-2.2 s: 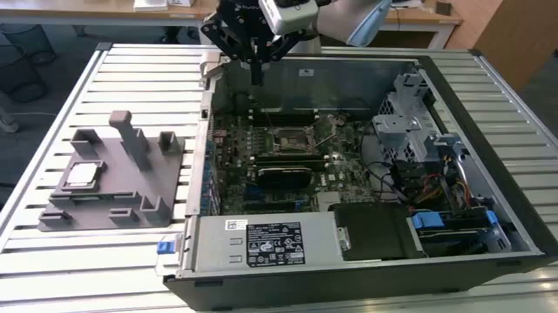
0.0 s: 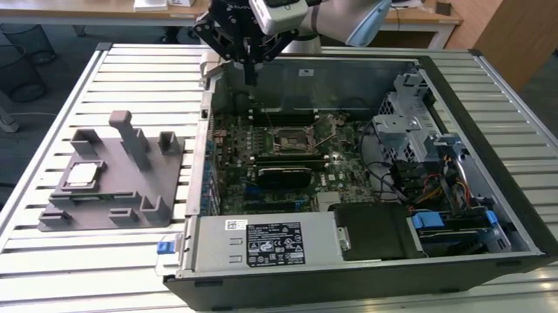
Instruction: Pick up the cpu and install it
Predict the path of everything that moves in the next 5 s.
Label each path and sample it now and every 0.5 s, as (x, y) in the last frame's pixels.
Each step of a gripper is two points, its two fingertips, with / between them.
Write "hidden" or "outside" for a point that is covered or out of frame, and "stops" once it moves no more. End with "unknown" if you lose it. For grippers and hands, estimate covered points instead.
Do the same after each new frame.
gripper: (251, 93)/(251, 92) (250, 93)/(249, 93) (248, 93)/(248, 93) (246, 93)/(246, 93) (244, 93)/(244, 93) (242, 93)/(242, 93) (239, 93)/(239, 93) (237, 93)/(237, 93) (235, 93)/(234, 93) stops

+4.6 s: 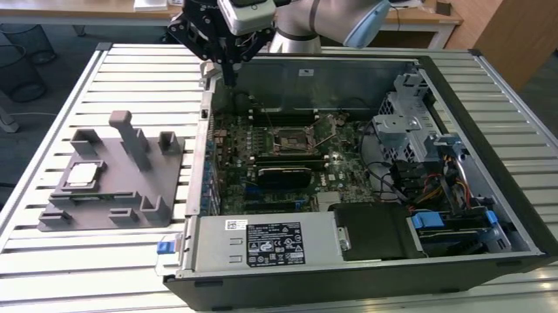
gripper: (232, 93)/(232, 93) (230, 93)/(230, 93) (228, 94)/(227, 94) (226, 94)/(226, 94) (224, 94)/(224, 94) (222, 94)/(222, 94) (220, 94)/(220, 94) (218, 94)/(218, 94) (216, 94)/(216, 94) stops

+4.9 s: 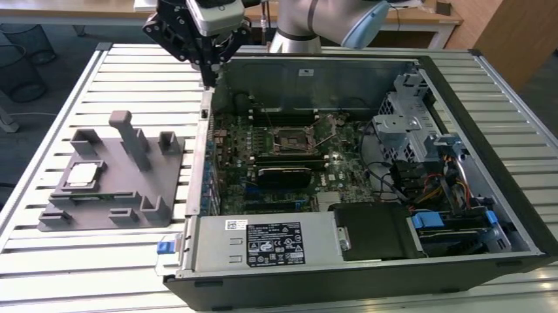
gripper: (213, 94)/(213, 94) (212, 94)/(211, 94) (210, 95)/(210, 95) (209, 95)/(208, 95) (207, 95)/(207, 95) (206, 95)/(205, 95) (204, 95)/(204, 95) (203, 95)/(202, 95) stops

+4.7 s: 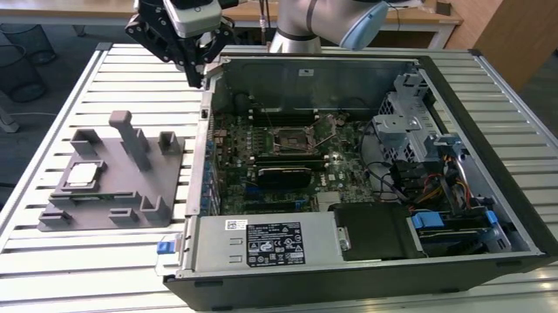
gripper: (200, 95)/(199, 95) (198, 96)/(198, 95) (197, 96)/(197, 96) (196, 96)/(195, 96) (194, 96)/(194, 96) (192, 96)/(192, 96) (191, 96)/(190, 96) (189, 96)/(188, 96) (186, 96)/(186, 96) (184, 96)/(184, 96) (182, 97)/(181, 97)

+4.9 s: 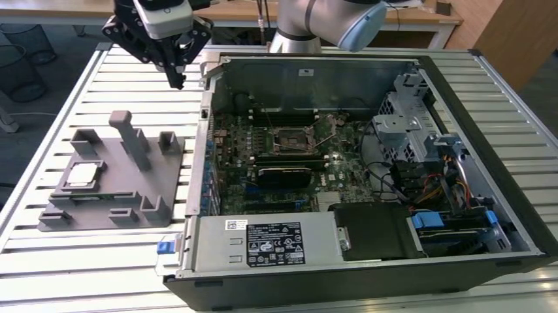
gripper: (182, 97)/(182, 97) (180, 97)/(180, 97) (179, 97)/(178, 97) (178, 97)/(177, 97) (176, 97)/(176, 97) (174, 97)/(173, 97) (170, 97)/(169, 97) (161, 97)/(161, 97) (150, 97)/(149, 97) (129, 98)/(129, 98) (117, 100)/(117, 100)

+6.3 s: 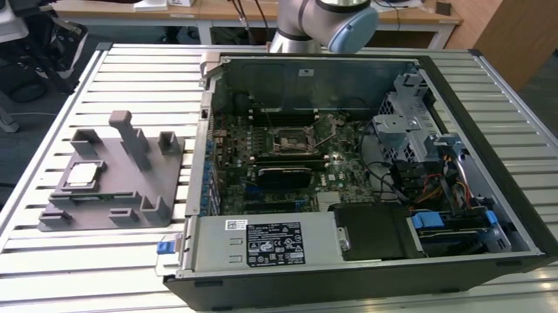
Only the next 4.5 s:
gripper: (79, 103)/(78, 103) (65, 104)/(65, 104) (54, 104)/(54, 104) (44, 105)/(44, 105) (35, 106)/(35, 106) (32, 111)/(31, 111) stops

